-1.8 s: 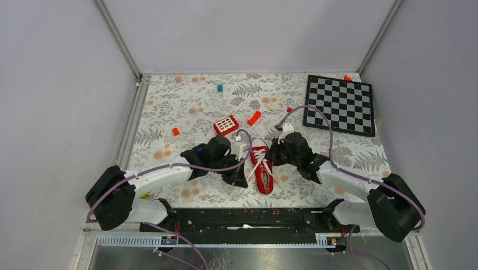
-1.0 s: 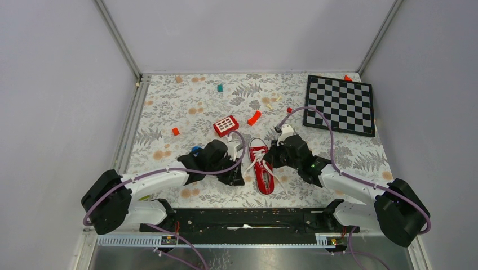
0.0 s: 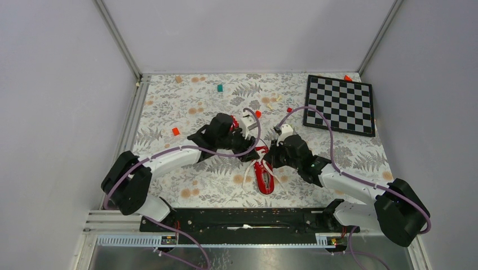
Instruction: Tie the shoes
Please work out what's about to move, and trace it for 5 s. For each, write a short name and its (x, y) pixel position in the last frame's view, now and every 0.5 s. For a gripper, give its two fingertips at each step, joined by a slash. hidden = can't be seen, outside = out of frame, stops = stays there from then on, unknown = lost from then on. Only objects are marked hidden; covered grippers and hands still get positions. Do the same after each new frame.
robot's left gripper: (254, 149)/(260, 156) (259, 153)/(263, 160) (261, 156)/(263, 159) (262, 157)/(262, 157) (259, 156)/(259, 156) stops

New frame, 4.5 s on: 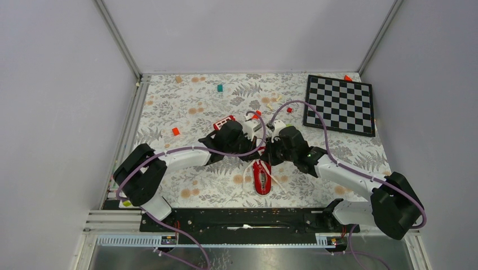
robot's right gripper: (261, 158)/(261, 158) (260, 159)/(260, 159) (267, 154)/(269, 154) (264, 158)/(266, 157) (260, 158)/(263, 158) (262, 156)/(262, 156) (265, 146)/(265, 146) (266, 145)/(269, 144) (264, 151)/(267, 151) (263, 153)/(266, 153) (262, 156)/(265, 156)

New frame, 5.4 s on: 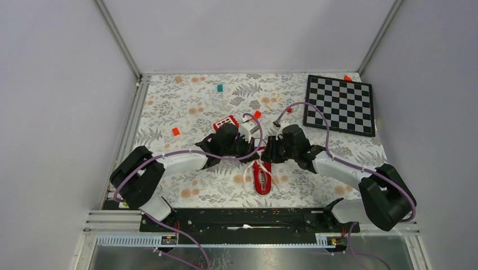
robot's right gripper: (261, 158)/(264, 157) (263, 155)/(263, 155) (270, 138)/(270, 138) (267, 141)/(273, 141) (266, 149)/(271, 150) (263, 151)/(268, 152) (262, 152)/(266, 153) (263, 152)/(268, 153) (261, 154)/(265, 155) (258, 154)/(262, 155) (259, 156)/(259, 156)

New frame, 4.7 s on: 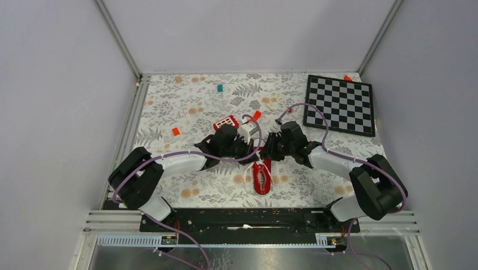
robot's right gripper: (258, 156)/(260, 156) (261, 153)/(261, 153) (259, 153)/(261, 153) (255, 152)/(258, 152) (255, 154)/(258, 154) (260, 150)/(260, 150) (273, 142)/(273, 142) (265, 142)/(274, 143) (263, 151)/(265, 152) (268, 143)/(268, 143) (270, 135)/(277, 135)

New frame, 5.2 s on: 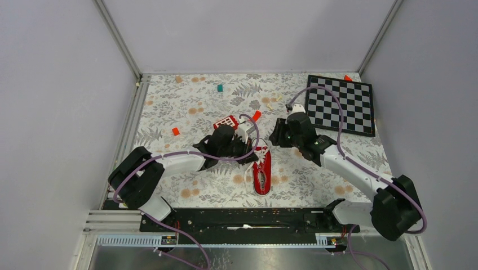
robot's left gripper: (258, 158)/(258, 158) (258, 159)/(258, 159) (258, 159)/(258, 159) (258, 158)/(258, 158) (257, 160)/(257, 160) (257, 161)/(257, 161) (257, 161)/(257, 161) (257, 161)/(257, 161) (246, 152)/(255, 158) (247, 144)/(258, 149) (257, 143)/(265, 147)
robot's right gripper: (270, 137)/(277, 138) (265, 148)/(271, 150) (264, 152)/(265, 153) (270, 142)/(270, 142) (266, 144)/(274, 146) (265, 152)/(270, 154) (265, 152)/(265, 152) (271, 138)/(271, 138) (267, 128)/(267, 128) (263, 130)/(263, 130) (263, 131)/(263, 131)

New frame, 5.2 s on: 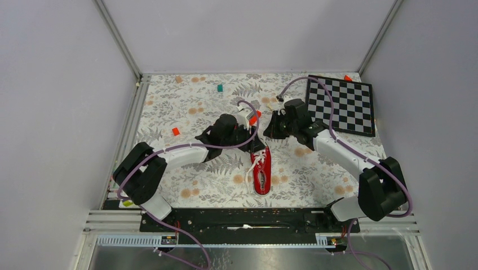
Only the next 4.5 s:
robot's left gripper: (259, 143)/(265, 146) (259, 141)/(266, 144) (265, 139)/(265, 139) (260, 140)/(260, 140) (258, 137)/(258, 137) (258, 138)/(258, 138) (259, 138)/(259, 138) (259, 138)/(259, 138) (258, 139)/(258, 139) (250, 148)/(250, 148)
robot's right gripper: (264, 133)/(264, 133) (268, 132)/(268, 132) (269, 134)/(273, 134) (266, 155)/(273, 155) (253, 162)/(260, 163) (249, 164)/(256, 165) (248, 163)/(255, 164) (254, 162)/(254, 162) (271, 157)/(271, 157) (287, 151)/(287, 151)

